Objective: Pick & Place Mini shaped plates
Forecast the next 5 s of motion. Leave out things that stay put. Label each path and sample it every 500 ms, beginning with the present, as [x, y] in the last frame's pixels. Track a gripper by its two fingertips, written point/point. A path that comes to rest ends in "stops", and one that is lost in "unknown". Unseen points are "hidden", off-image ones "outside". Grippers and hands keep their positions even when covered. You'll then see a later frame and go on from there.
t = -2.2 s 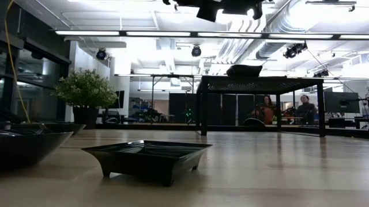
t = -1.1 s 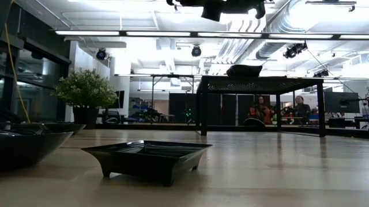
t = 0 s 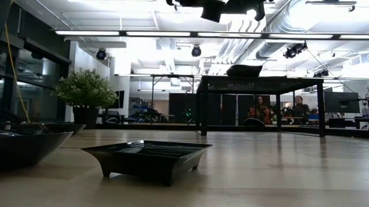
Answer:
small black square plate: [213, 11] [213, 13] [214, 14] [218, 24] [222, 33] [226, 41] [219, 42] [216, 44] [217, 46] [219, 49] [217, 60]
robot's left gripper: [206, 4]/[206, 4] [206, 7]/[207, 7] [207, 8]/[212, 8] [201, 10]/[208, 12] [189, 8]/[195, 9] [180, 27]/[184, 25] [177, 23]/[179, 18] [159, 19]/[159, 13] [145, 15]/[144, 7] [145, 13]/[144, 5] [145, 12]/[144, 3]
robot's right gripper: [220, 13]/[220, 13] [219, 13]/[219, 13] [221, 15]/[221, 15] [224, 22]/[224, 22] [228, 34]/[228, 34] [233, 43]/[233, 43] [230, 43]/[230, 43] [218, 46]/[218, 46] [218, 52]/[218, 52] [223, 47]/[223, 47] [222, 62]/[222, 62]

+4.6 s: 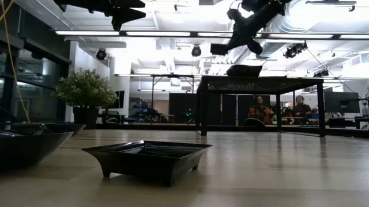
small black square plate: [219, 49] [216, 63] [214, 70] [220, 72] [222, 67] [217, 68] [218, 69] [219, 70] [219, 70] [218, 71] [216, 73]
robot's right gripper: [225, 50]/[225, 50] [222, 64]/[222, 64] [222, 68]/[222, 68] [227, 70]/[227, 70] [230, 64]/[230, 64] [226, 64]/[226, 64] [225, 63]/[225, 63] [228, 65]/[228, 65] [228, 65]/[228, 65] [227, 65]/[227, 65] [223, 68]/[223, 68]

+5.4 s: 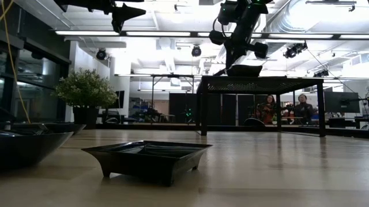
robot's right gripper: [227, 69]/[227, 69] [227, 69]/[227, 69] [224, 69]/[224, 69] [225, 71]/[225, 71] [225, 71]/[225, 71] [225, 71]/[225, 71] [223, 70]/[226, 71] [219, 63]/[226, 66] [226, 44]/[232, 48] [244, 28]/[250, 33] [255, 11]/[261, 15]

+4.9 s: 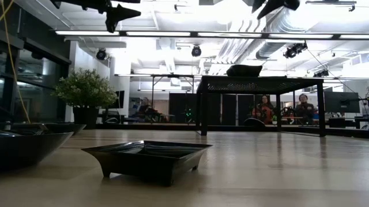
black leaf-shaped plate: [53, 130] [53, 130] [53, 130] [53, 130] [53, 130] [53, 130] [56, 129] [70, 124] [102, 105] [141, 62] [174, 24]
robot's left gripper: [140, 12]/[139, 1] [136, 24]/[137, 14] [108, 61]/[113, 54] [77, 82]/[87, 78] [53, 106]/[66, 106] [47, 123]/[61, 122] [49, 126]/[57, 126] [59, 122]/[59, 122] [89, 101]/[89, 101] [129, 61]/[129, 61] [167, 22]/[167, 22]
robot's right gripper: [251, 16]/[257, 20] [273, 14]/[277, 20] [273, 29]/[276, 37] [274, 21]/[274, 30] [280, 13]/[280, 23] [280, 13]/[280, 23] [280, 12]/[280, 23] [280, 12]/[280, 23] [278, 7]/[278, 17] [276, 10]/[277, 20] [262, 12]/[265, 20]

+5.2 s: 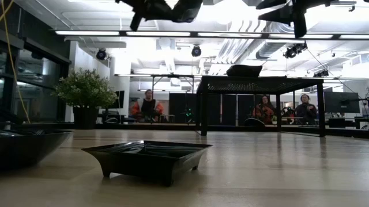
black leaf-shaped plate: [187, 9] [200, 14] [202, 20] [202, 21] [203, 20] [203, 18] [207, 20] [225, 28] [246, 36] [266, 43] [265, 48]
robot's left gripper: [175, 17]/[175, 17] [189, 16]/[189, 16] [190, 20]/[190, 20] [191, 20]/[191, 20] [191, 20]/[191, 20] [195, 18]/[197, 18] [189, 16]/[194, 16] [173, 3]/[178, 3] [169, 5]/[174, 5] [175, 15]/[176, 13] [173, 10]/[170, 4]
robot's right gripper: [255, 9]/[258, 17] [240, 5]/[244, 11] [221, 7]/[226, 10] [211, 18]/[216, 21] [214, 20]/[214, 20] [213, 20]/[213, 20] [215, 24]/[215, 24] [237, 29]/[237, 29] [265, 43]/[265, 43] [275, 42]/[275, 42] [272, 51]/[272, 51]

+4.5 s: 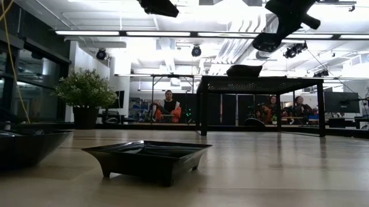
black leaf-shaped plate: [266, 43] [265, 48] [264, 54] [265, 60] [269, 67] [269, 68] [267, 69] [268, 69] [269, 68] [271, 68] [273, 69]
robot's left gripper: [175, 15]/[176, 13] [173, 10]/[170, 4] [163, 16]/[158, 8] [157, 15]/[151, 6] [157, 16]/[152, 7] [159, 17]/[154, 9] stops
robot's right gripper: [275, 42]/[275, 42] [272, 51]/[272, 51] [267, 52]/[267, 52] [268, 61]/[268, 61] [272, 68]/[272, 68] [272, 68]/[272, 68] [271, 68]/[271, 68] [272, 68]/[272, 68] [272, 68]/[272, 68] [274, 60]/[274, 60] [277, 68]/[277, 68]

